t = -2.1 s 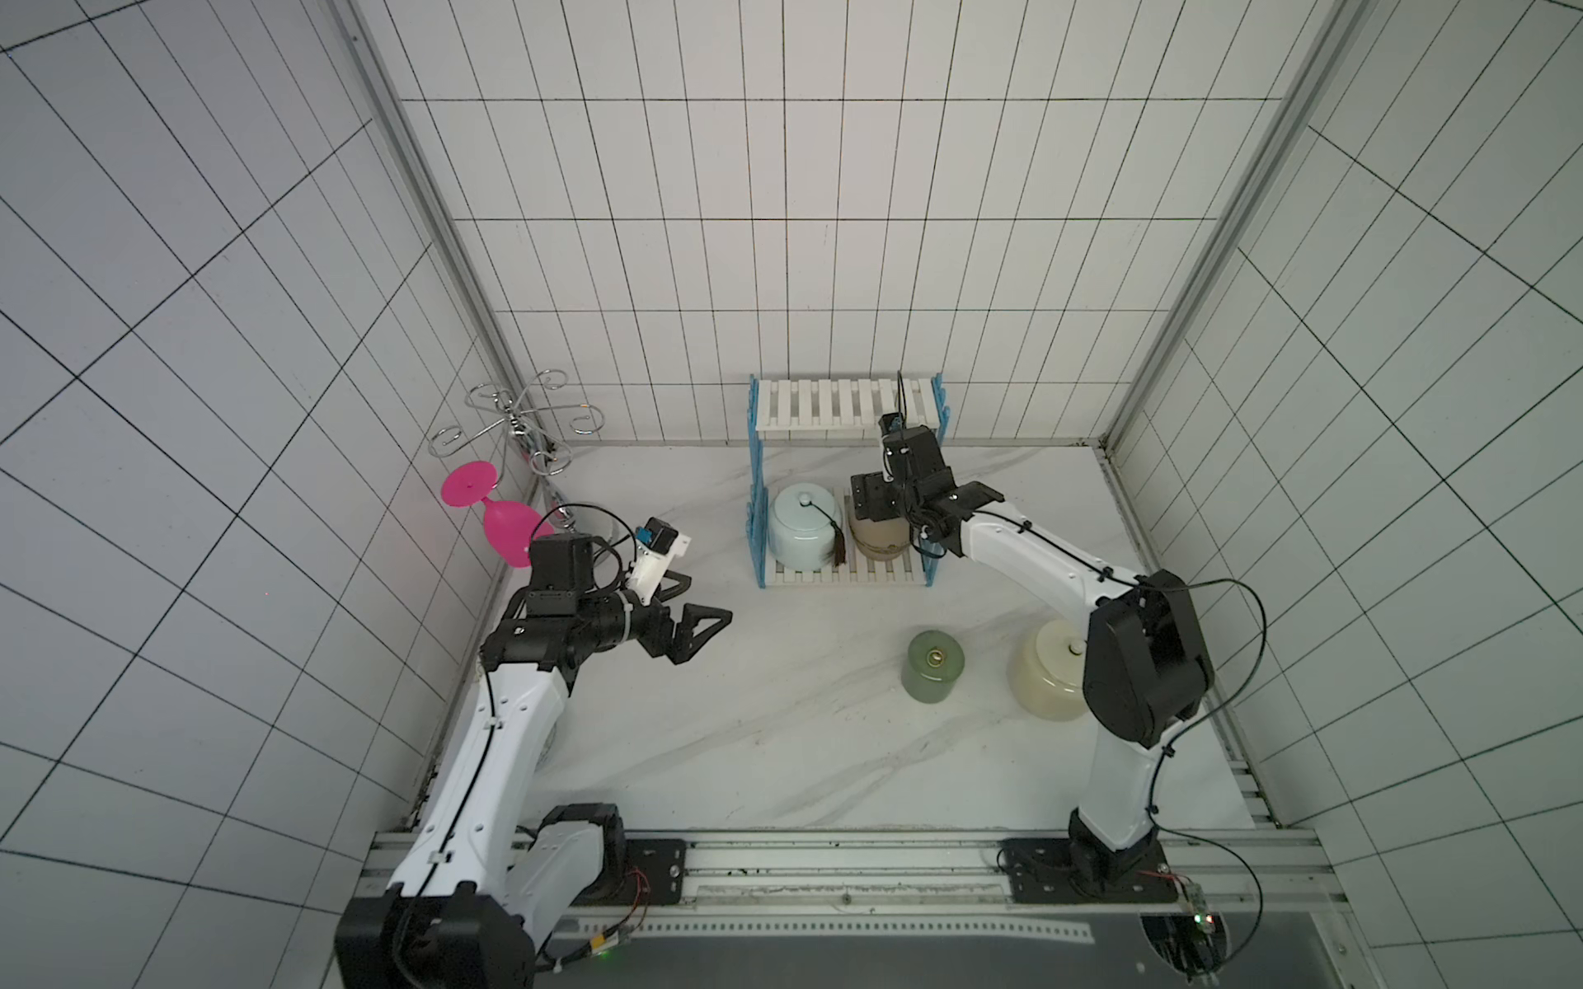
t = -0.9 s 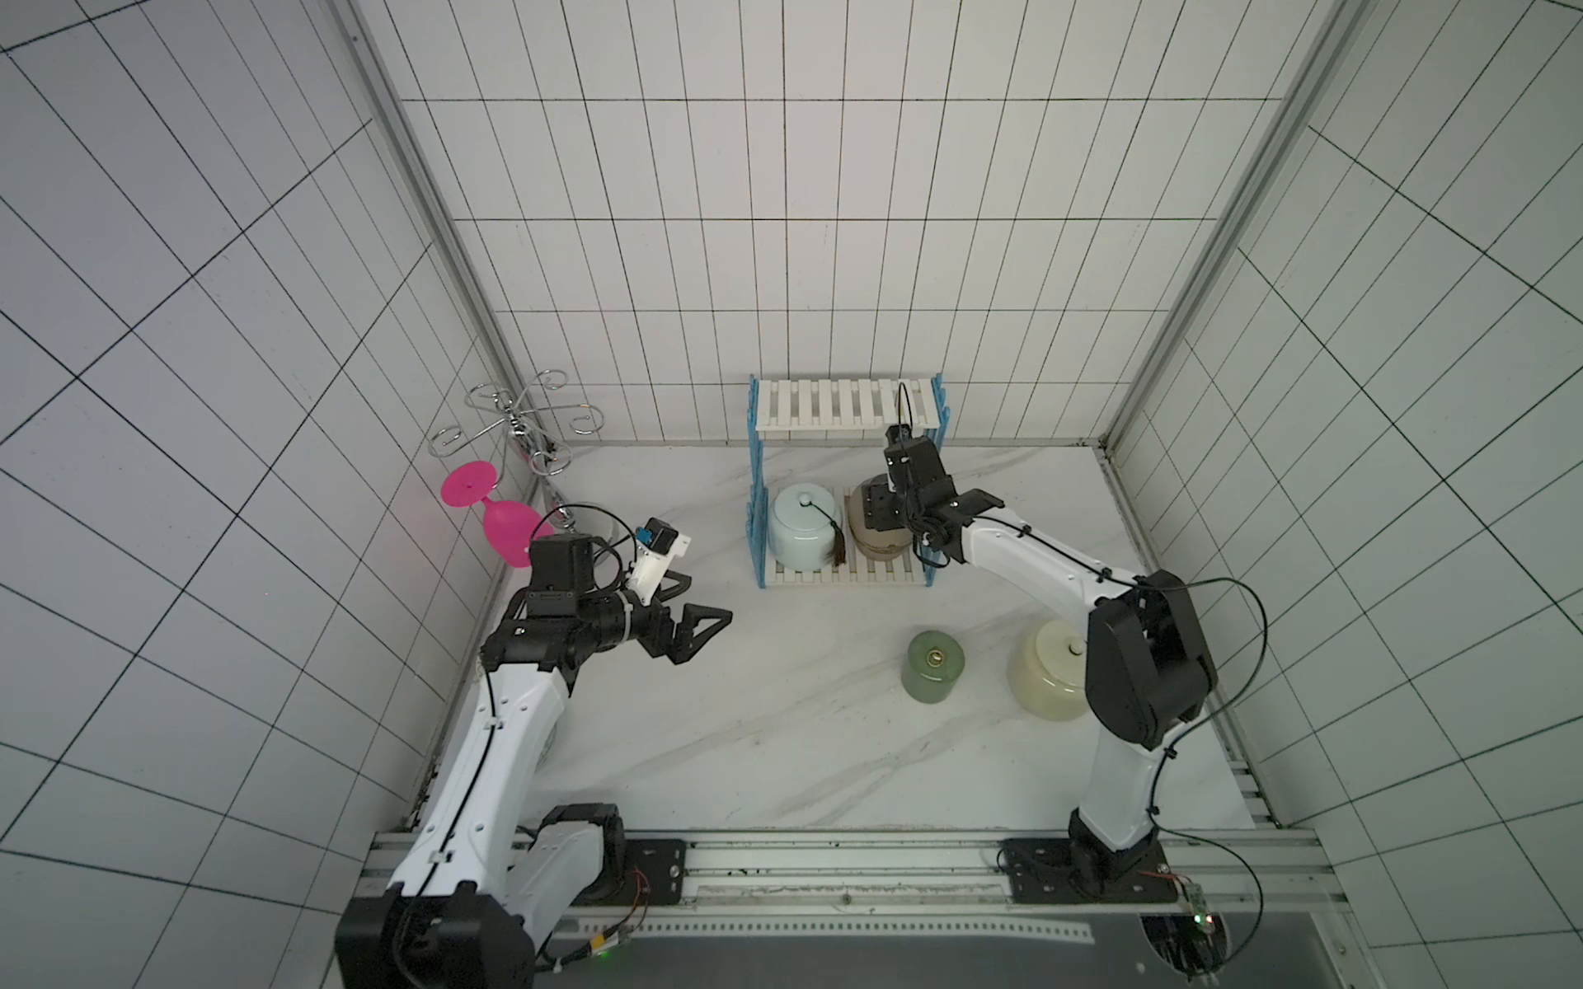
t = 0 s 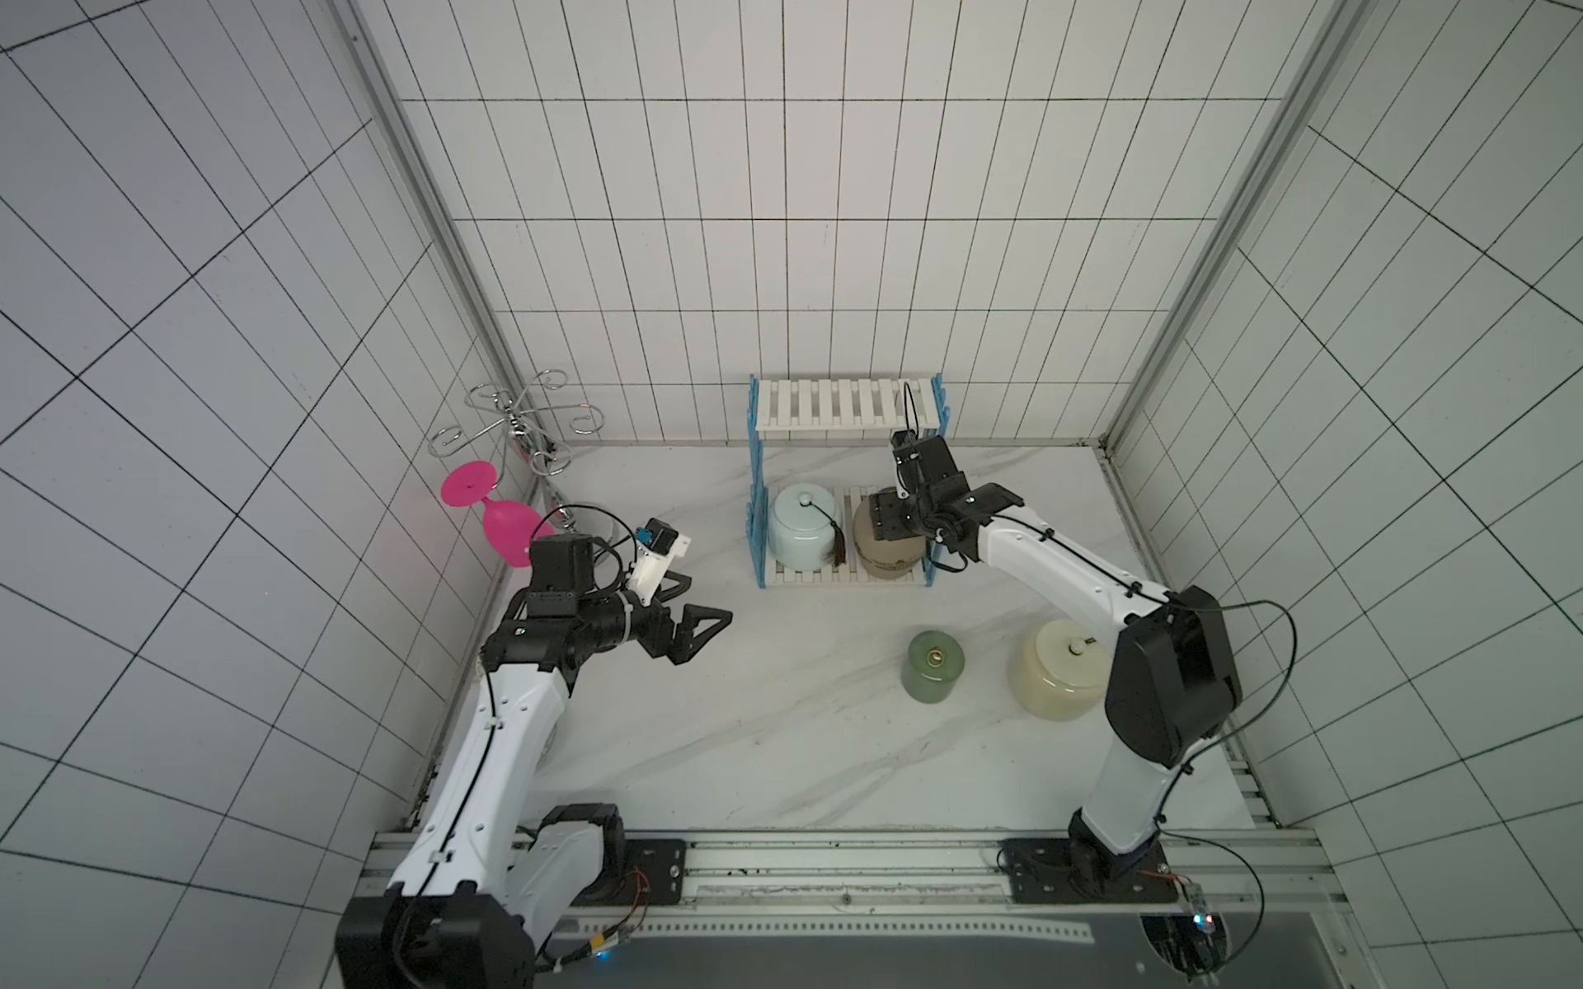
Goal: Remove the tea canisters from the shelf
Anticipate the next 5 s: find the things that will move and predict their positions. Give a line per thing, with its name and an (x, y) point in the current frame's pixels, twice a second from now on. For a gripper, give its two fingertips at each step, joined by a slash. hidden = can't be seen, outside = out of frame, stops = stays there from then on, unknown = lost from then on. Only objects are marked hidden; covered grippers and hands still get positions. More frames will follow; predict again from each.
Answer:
brown ceramic tea canister: (888, 537) (883, 533) (872, 539) (850, 566) (834, 611) (824, 626) (824, 638) stops
robot's right gripper: (875, 510)/(918, 503) (872, 505)/(917, 496) (858, 516)/(904, 503) (835, 538)/(880, 518) (818, 595)/(858, 568) (808, 612)/(846, 584) (807, 628)/(844, 600) (805, 634)/(842, 606) (801, 642)/(838, 612) (799, 648)/(839, 614) (803, 623)/(851, 584)

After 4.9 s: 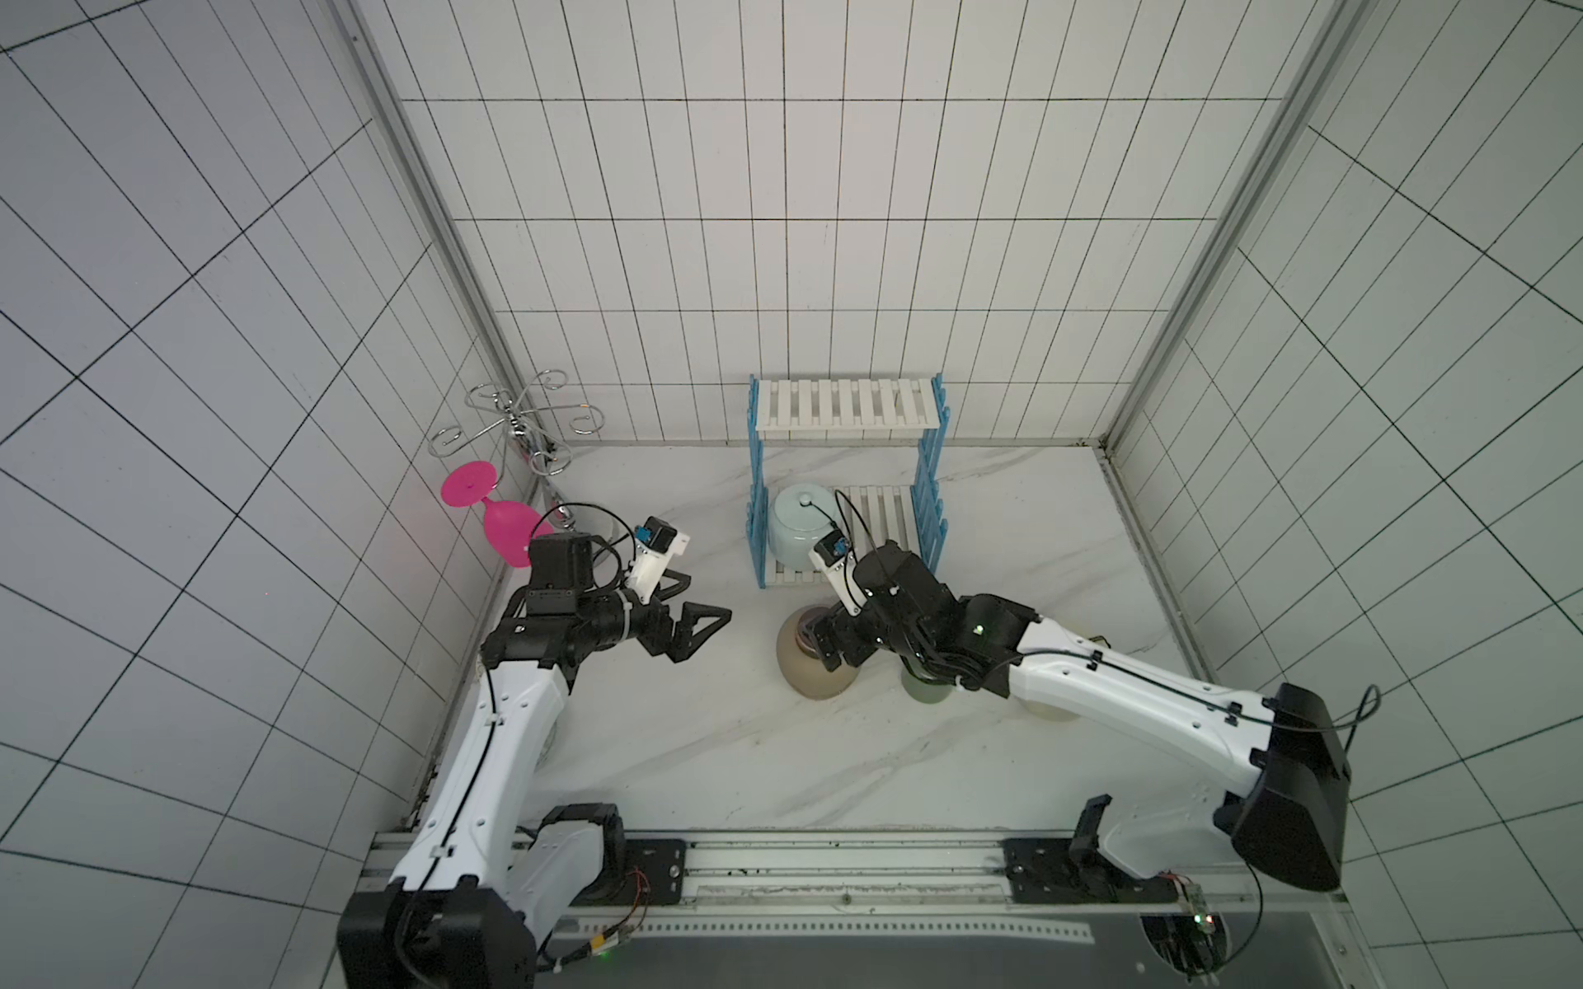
robot's left gripper: (691, 581)/(728, 615) (698, 545)/(737, 578) (727, 522)/(770, 555) (750, 497)/(800, 520) (777, 501)/(825, 525) (795, 487)/(835, 504) (797, 494)/(821, 504) (799, 496)/(819, 504) (805, 497)/(814, 501) (807, 498)/(816, 502) (803, 520)/(813, 525)
robot's right gripper: (800, 629)/(848, 590) (843, 585)/(896, 550) (925, 555)/(986, 528) (973, 581)/(1041, 557) (997, 572)/(1074, 553) (1009, 568)/(1088, 552) stops

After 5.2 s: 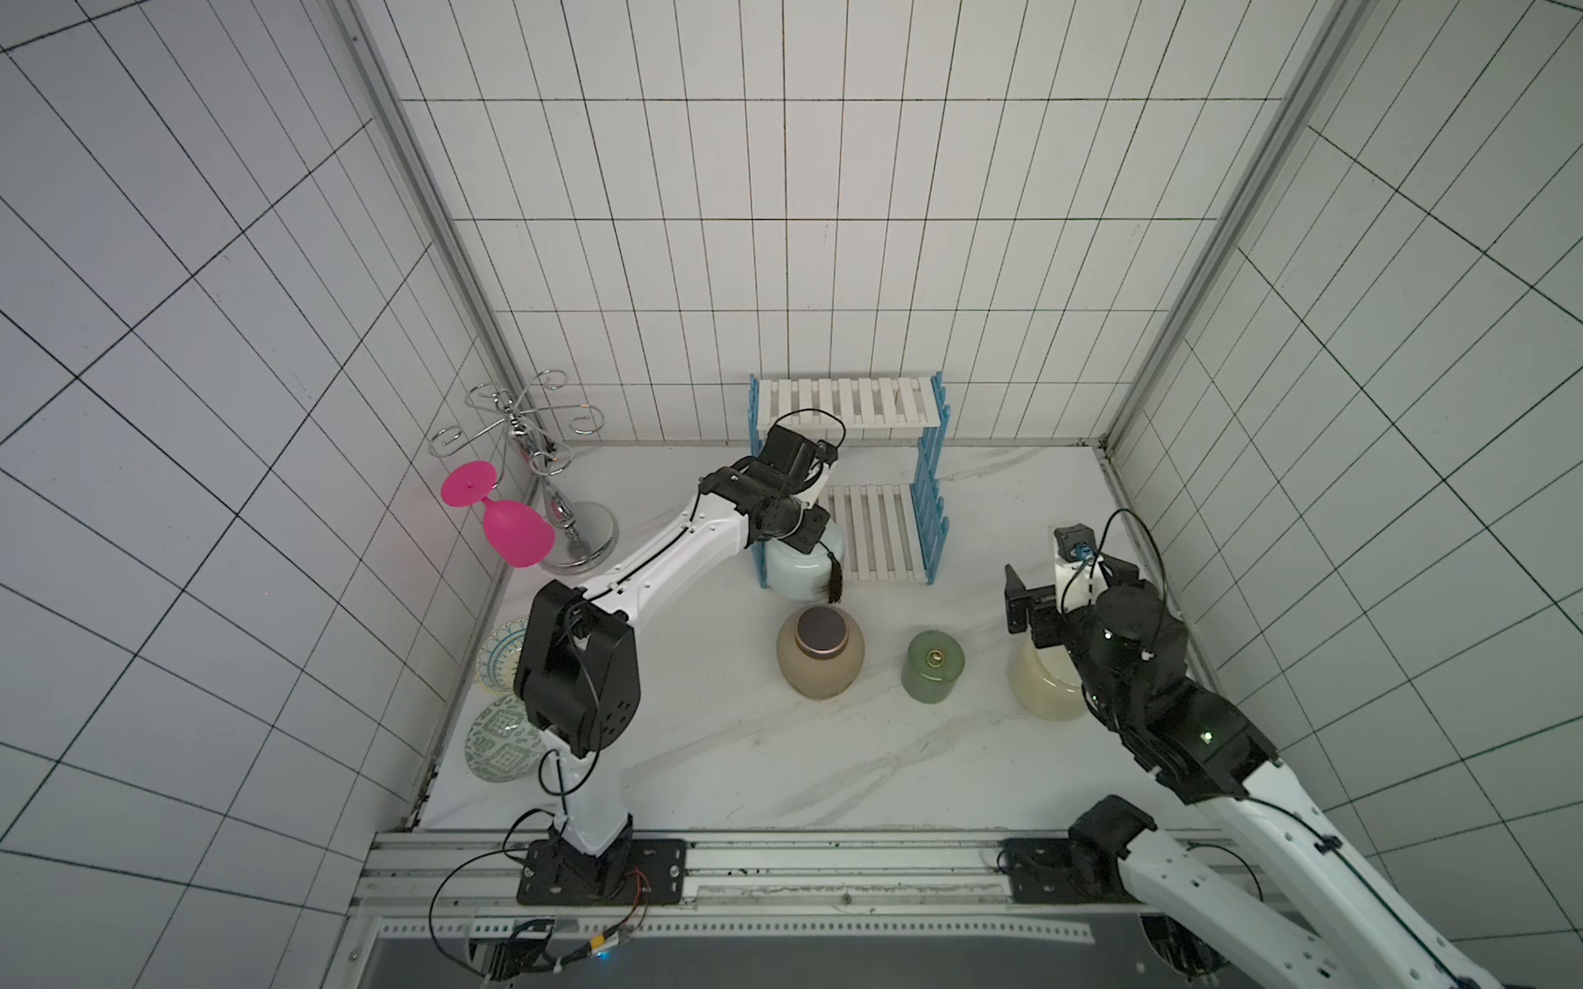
pale blue canister with tassel: (801, 554) (804, 544) (777, 534) (732, 559) (718, 620) (711, 649) stops
robot's left gripper: (804, 521)/(813, 526) (805, 514)/(814, 520) (768, 490)/(777, 497) (720, 518)/(728, 525) (717, 590)/(723, 599) (713, 621)/(716, 631) (708, 634)/(710, 645) (706, 624)/(711, 647) (699, 567)/(719, 629) (649, 502)/(702, 535) (638, 540)/(694, 549)

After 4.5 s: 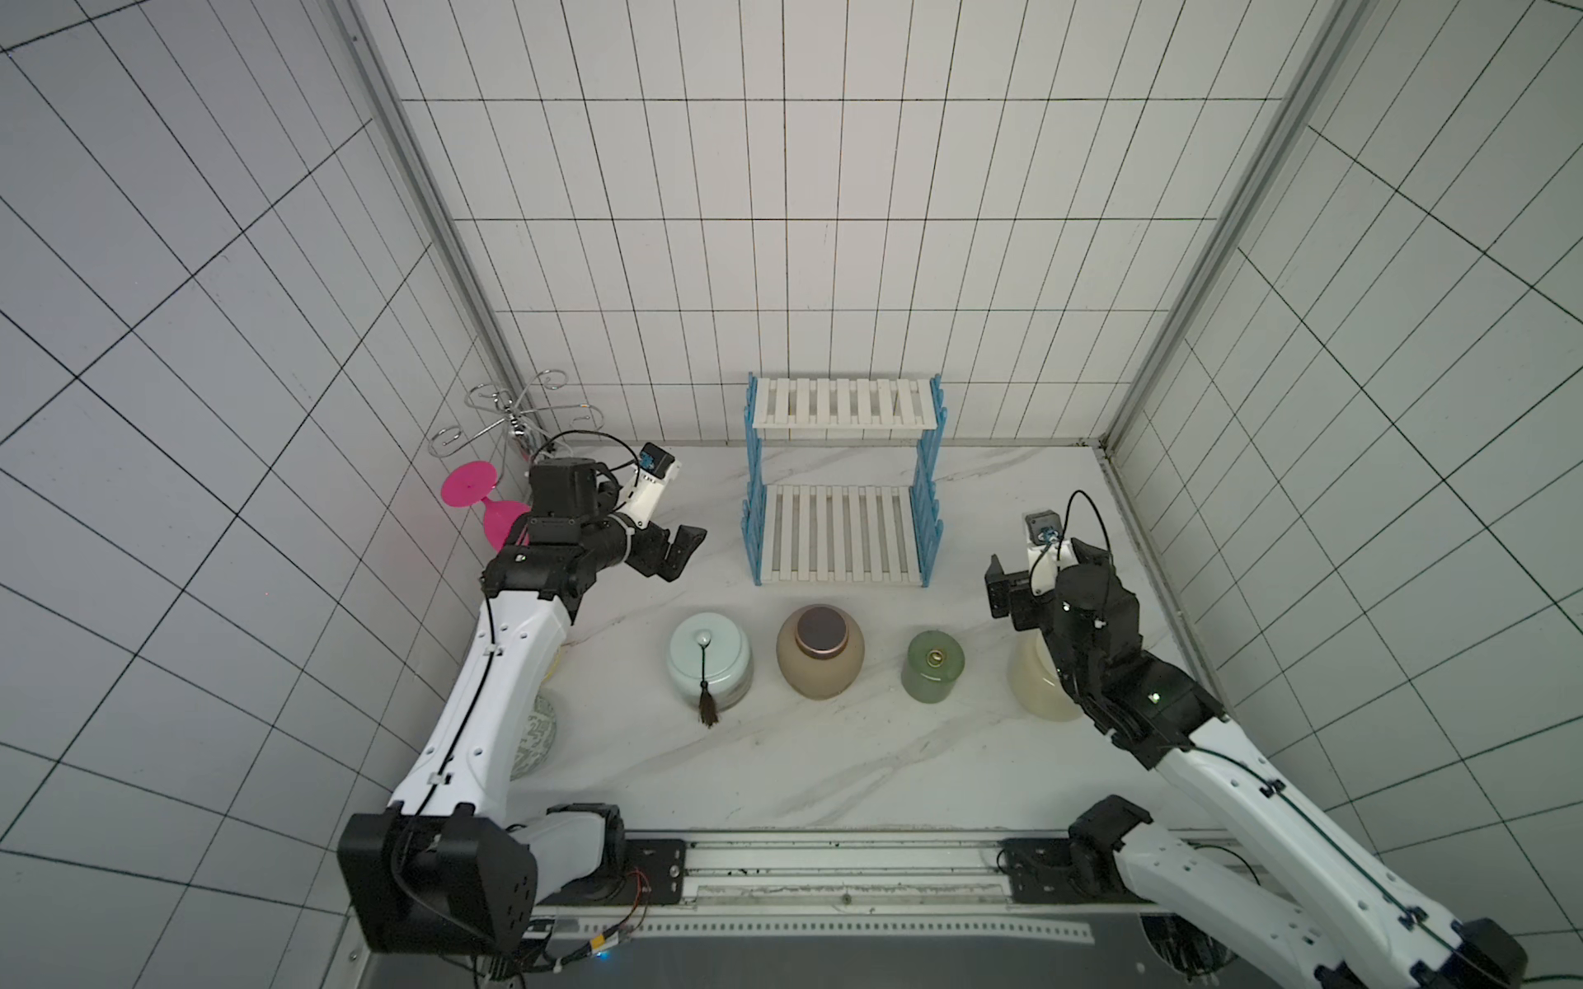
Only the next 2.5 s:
robot's left gripper: (649, 502)/(702, 535) (638, 540)/(694, 549) (631, 549)/(687, 554) (617, 561)/(675, 561) (599, 559)/(657, 549) (594, 562)/(652, 550)
robot's right gripper: (996, 558)/(1072, 543) (1029, 546)/(1103, 549) (1057, 558)/(1127, 572) stops

